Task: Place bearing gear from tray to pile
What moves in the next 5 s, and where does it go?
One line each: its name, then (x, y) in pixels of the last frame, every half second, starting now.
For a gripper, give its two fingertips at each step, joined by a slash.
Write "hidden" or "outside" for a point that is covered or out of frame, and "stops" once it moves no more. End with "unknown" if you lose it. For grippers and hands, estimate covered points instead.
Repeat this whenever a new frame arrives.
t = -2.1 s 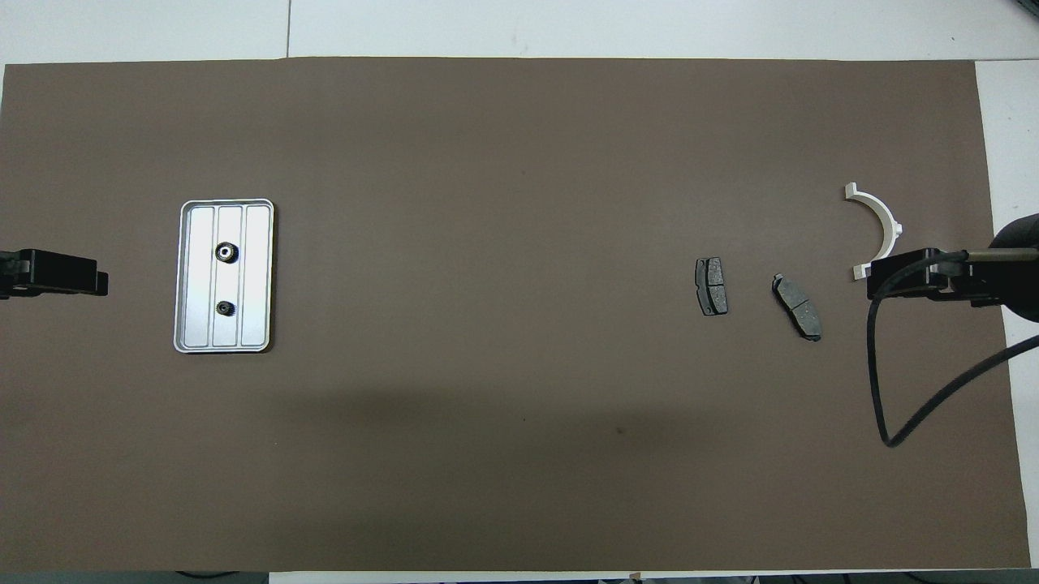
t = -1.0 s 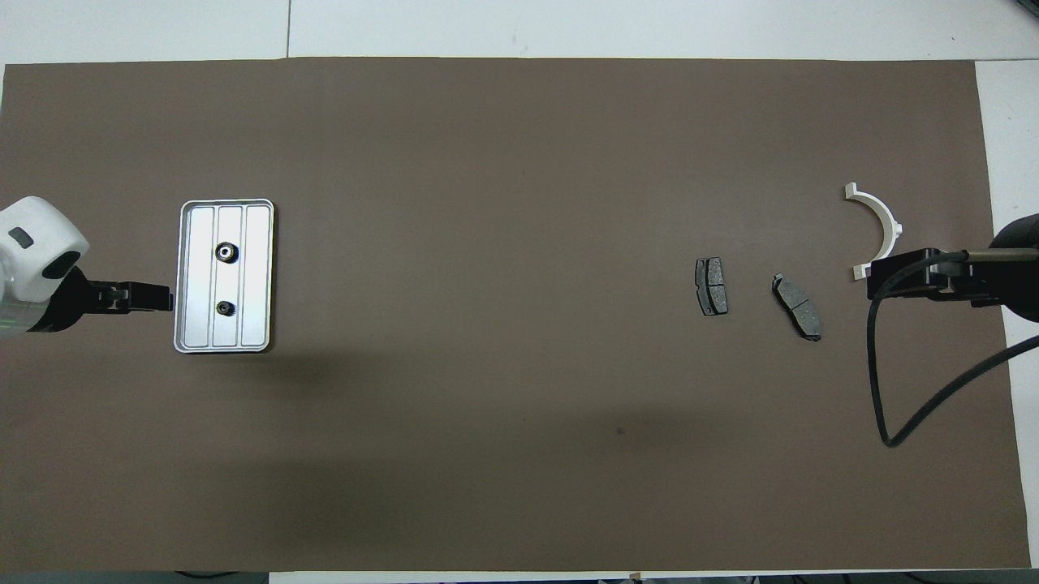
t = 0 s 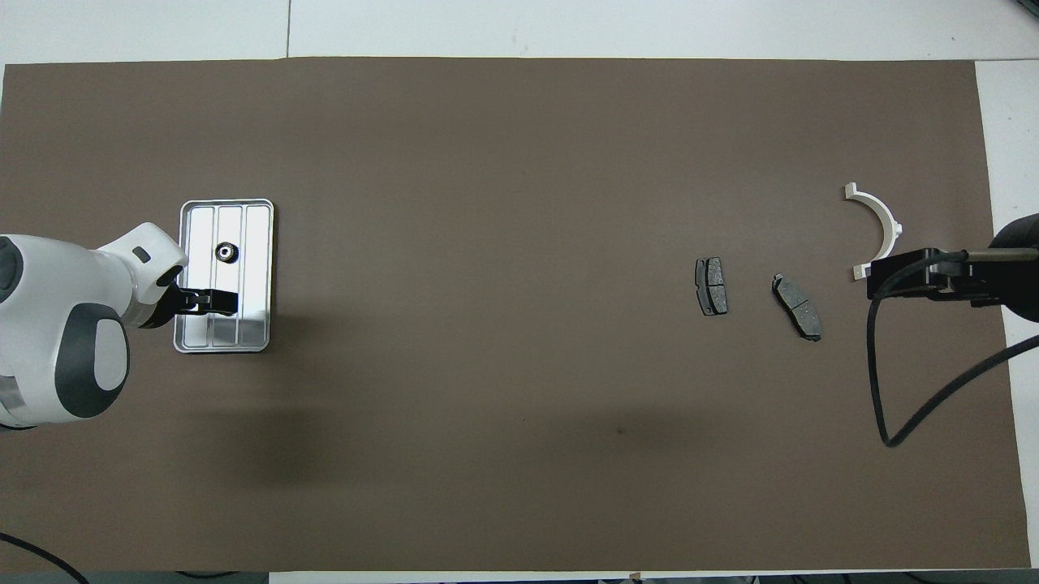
small black bearing gear: (226, 308) hidden hidden hidden (222, 299) (211, 271) hidden hidden hidden hidden (481, 282)
robot's left gripper: (228, 303)/(169, 305) (236, 316)/(179, 317) (248, 313)/(192, 314) (250, 309)/(207, 309) (228, 303)/(213, 304) (244, 249)/(227, 253) (462, 270)/(446, 276) (487, 278)/(474, 283) (488, 277)/(469, 286) (368, 246)/(302, 265) (163, 237)/(92, 244)
robot's right gripper: (971, 294)/(873, 287) (971, 294)/(873, 287) (971, 294)/(873, 287) (971, 294)/(873, 287) (971, 294)/(873, 287) (971, 294)/(873, 287) (971, 294)/(874, 287) (972, 294)/(874, 287) (977, 293)/(879, 286) (932, 283)/(839, 271) (716, 285)/(644, 262)

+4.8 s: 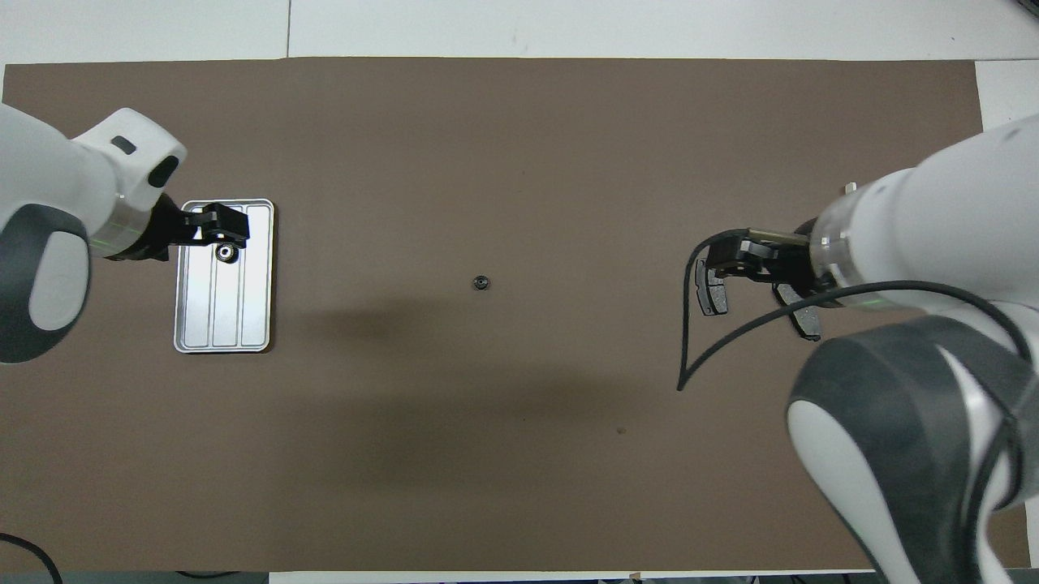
robot's left gripper: (236, 238)/(163, 251) (170, 225)/(103, 230) (206, 232)/(145, 235) (226, 250)/(167, 253) (232, 248)/(175, 250) (244, 246)/(189, 248) (246, 248)/(202, 250) (231, 249)/(210, 250) (217, 221)/(193, 226) (456, 262)/(434, 271) (484, 266)/(465, 275)
robot's right gripper: (807, 288)/(724, 268) (628, 295)/(564, 270) (538, 300)/(485, 274) (517, 297)/(468, 272) (510, 300)/(468, 279) (502, 292)/(471, 277) (496, 287)/(474, 276) (519, 271)/(506, 265) (701, 181)/(684, 179) (816, 161)/(801, 163) (797, 179)/(783, 181)

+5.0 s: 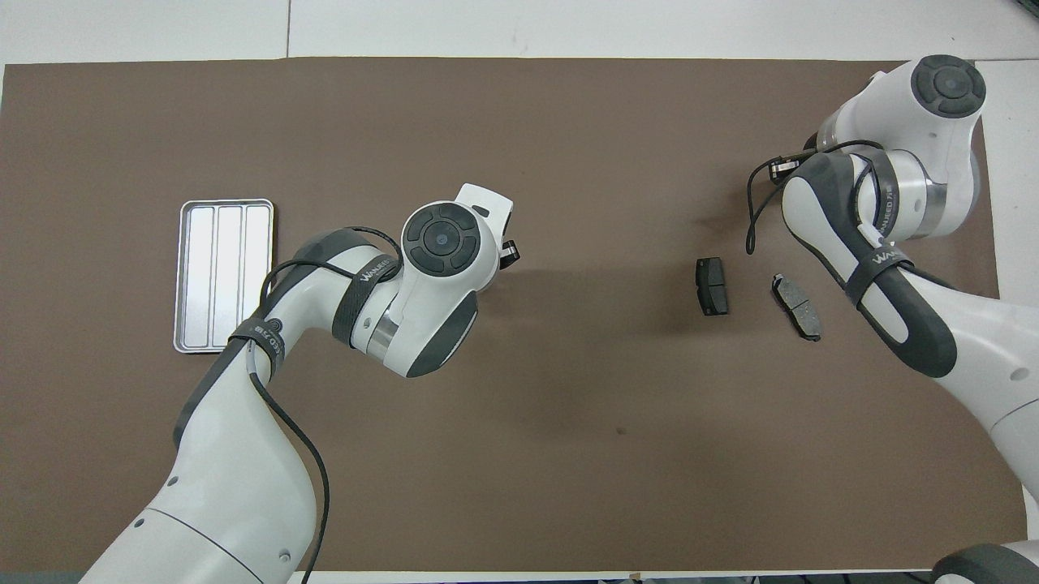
robot's left gripper: (484, 267)/(465, 275) (485, 269)/(467, 277) (488, 260)/(453, 276) (332, 195)/(264, 225) (33, 221)/outside (46, 253)/outside (64, 270)/outside (80, 273)/outside (86, 277)/outside (101, 281)/(12, 288) (98, 281)/(9, 288)
robot's right gripper: (795, 180)/(781, 182) (794, 182)/(769, 186) (788, 177)/(726, 183) (648, 232)/(584, 216) (550, 293)/(494, 267) (517, 289)/(469, 261) (506, 291)/(459, 264) (497, 282)/(462, 262) (492, 280)/(466, 265) (488, 277)/(469, 266) (605, 213)/(583, 207)

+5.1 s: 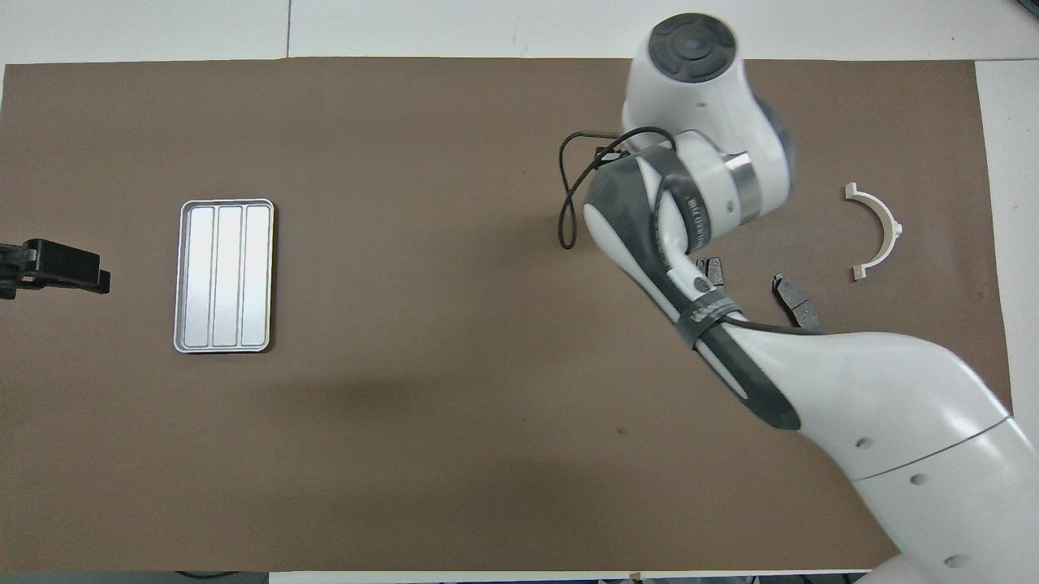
robot's left gripper: (97, 282)/(8, 288) (98, 283)/(9, 289) (101, 291)/(12, 297) (101, 291)/(12, 298) (104, 292)/(15, 298) (104, 292)/(15, 298) (105, 292)/(17, 298) (108, 292)/(20, 297) stops
robot's right gripper: (652, 191)/(629, 188) (750, 176)/(727, 177) (736, 191)/(715, 192) (751, 187)/(706, 190) (783, 182)/(722, 185) (823, 184)/(754, 188) (903, 254)/(815, 264) (925, 302)/(833, 312) (933, 300)/(840, 308) (943, 290)/(848, 298) (946, 288)/(851, 296)

